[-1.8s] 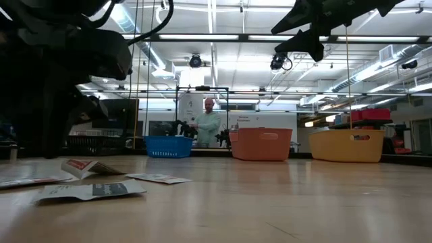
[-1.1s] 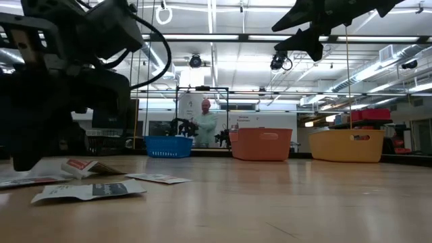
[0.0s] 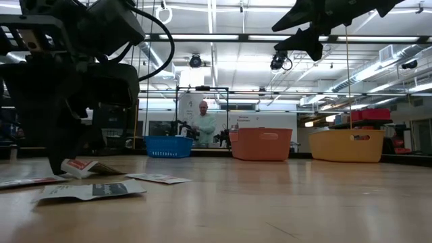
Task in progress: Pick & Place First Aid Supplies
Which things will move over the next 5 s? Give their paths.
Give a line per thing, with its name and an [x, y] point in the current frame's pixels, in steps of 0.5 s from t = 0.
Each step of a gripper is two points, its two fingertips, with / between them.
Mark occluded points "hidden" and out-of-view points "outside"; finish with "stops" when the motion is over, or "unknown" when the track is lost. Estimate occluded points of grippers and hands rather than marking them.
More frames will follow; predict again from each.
robot's left gripper: [62, 173]/[41, 144] [69, 166]/[56, 137] [61, 170]/[59, 140] [67, 167]/[75, 138] [99, 133]/[111, 97] [135, 101]/[145, 75] [124, 84]/[145, 67] [104, 90]/[115, 76] [116, 95]/[133, 76] [88, 137]/[124, 126] [80, 165]/[118, 160]
robot's right gripper: [273, 30]/[275, 48] [272, 32]/[275, 49] [272, 32]/[275, 49] [272, 32]/[275, 49] [276, 30]/[277, 47] [306, 39]/[304, 55] [320, 56]/[317, 68] [321, 54]/[317, 68] [321, 55]/[319, 70] [318, 53]/[316, 67] [311, 43]/[308, 58]

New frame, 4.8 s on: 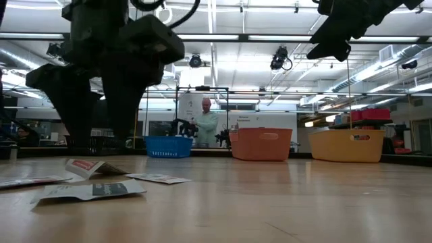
bent white packet with red label: [95, 169] [95, 169] [95, 169] [94, 169] [93, 165] [110, 148] [130, 129] [159, 113] [166, 112] [170, 116] hidden
robot's left gripper: [84, 146]/[122, 138] [74, 172]/[110, 169] [78, 176]/[109, 175] [79, 178]/[109, 177] [81, 178]/[100, 179] [95, 165]/[112, 165] [123, 136]/[138, 136] [160, 116]/[171, 117] [165, 114]/[172, 115] [167, 118]/[172, 119] [171, 119]/[179, 118]
robot's right gripper: [311, 43]/[308, 58] [310, 43]/[308, 58] [310, 42]/[307, 57] [310, 41]/[307, 56] [310, 40]/[307, 56] [310, 40]/[307, 56] [307, 35]/[304, 51] [306, 34]/[303, 50] [306, 34]/[303, 50] [294, 17]/[293, 36] [288, 27]/[290, 45]

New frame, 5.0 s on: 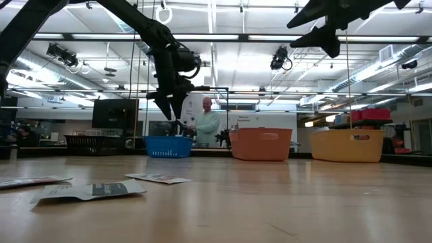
robot's left gripper: [171, 119]/[179, 118] [168, 116]/[180, 114] [187, 93]/[195, 88] [208, 83]/[213, 74] [164, 61]/[162, 40] [105, 30]/outside [77, 28]/outside [41, 38]/outside outside [39, 117]/[38, 95] [38, 131]/[34, 95]
robot's right gripper: [288, 27]/[290, 45] [287, 29]/[290, 47] [288, 31]/[291, 49] [289, 32]/[290, 48] [296, 35]/[295, 51] [302, 33]/[297, 53] [299, 16]/[290, 43] [311, 7]/[299, 37] [308, 9]/[298, 38] [305, 19]/[301, 48] [310, 12]/[303, 43]

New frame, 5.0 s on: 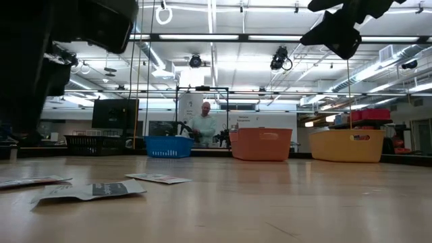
flat red and white packet: [30, 182] [30, 182] [30, 182] [30, 182] [29, 181] [29, 181] [26, 179] [24, 165] [51, 133] [115, 94] [153, 86]
robot's left gripper: [38, 131]/[34, 95] [48, 94]/[68, 43] [48, 80]/[70, 55] [5, 166]/[47, 170] [4, 180]/[37, 193] outside/[22, 194] [2, 188]/[16, 193] [7, 183]/[15, 187] [29, 145]/[38, 143] [124, 94]/[131, 91] [153, 86]/[157, 84]
robot's right gripper: [310, 12]/[303, 43] [313, 12]/[302, 41] [317, 9]/[303, 38] [319, 9]/[304, 38] [321, 6]/[306, 38] [322, 5]/[307, 37] [321, 6]/[306, 37] [321, 5]/[306, 37] outside/[301, 27] outside/[300, 25] [290, 5]/[287, 34]

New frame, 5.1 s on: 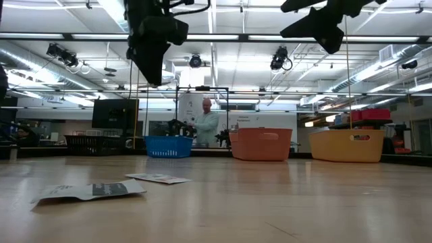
flat red and white packet: [155, 86] [161, 91] [169, 95] [171, 105] [169, 133] [170, 137] hidden hidden hidden hidden hidden
robot's left gripper: [155, 87]/[158, 85] [159, 92]/[162, 92] [167, 96]/[170, 95] [171, 102]/[176, 102] [169, 130]/[174, 130] [170, 134]/[177, 134] [157, 130]/[172, 128] [172, 96]/[180, 88] [176, 69]/[163, 51] [173, 82]/[127, 71] [171, 143]/[120, 146]
robot's right gripper: [285, 9]/[284, 35] [288, 22]/[288, 24] [301, 45]/[301, 45] [299, 46]/[299, 47] [295, 44]/[295, 44] [293, 42]/[293, 42] [293, 42]/[293, 42] [293, 36]/[293, 37] [303, 38]/[303, 38] stops

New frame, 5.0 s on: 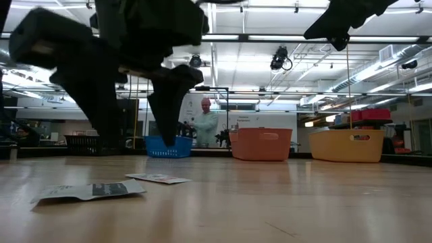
small white printed packet: [158, 178] [158, 178] [158, 178] [159, 178] [163, 177] [163, 175] [161, 159] [175, 136] [190, 107] [181, 111] [174, 111]
robot's left gripper: [171, 143]/[120, 146] [178, 168]/[130, 177] [171, 178]/[123, 187] [159, 182]/[131, 186] [154, 183]/[135, 186] [160, 175]/[142, 178] [155, 161]/[139, 161] [173, 138]/[163, 139] [188, 108]/[185, 108] [180, 110]/[181, 111] [174, 110]/[180, 109]

